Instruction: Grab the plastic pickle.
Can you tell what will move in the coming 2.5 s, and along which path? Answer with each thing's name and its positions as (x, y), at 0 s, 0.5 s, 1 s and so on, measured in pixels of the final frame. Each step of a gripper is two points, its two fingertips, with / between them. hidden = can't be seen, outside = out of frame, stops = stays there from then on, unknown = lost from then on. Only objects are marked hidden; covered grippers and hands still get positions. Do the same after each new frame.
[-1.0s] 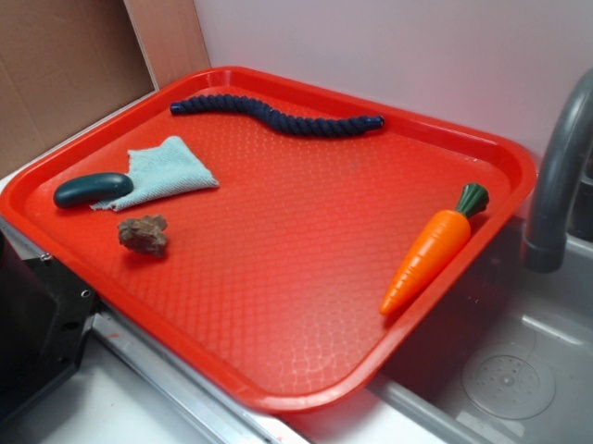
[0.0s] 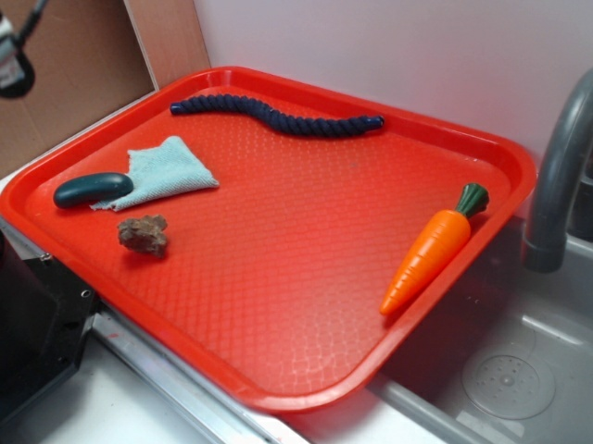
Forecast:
dark green plastic pickle: (93, 189) (93, 189) (93, 189) (94, 187) (102, 172) (124, 131)
robot's right gripper: outside/(26, 77) (49, 116)/(67, 160) (86, 151)/(99, 200) (106, 166)/(116, 204) (107, 178)/(115, 206) (129, 120)/(150, 142)

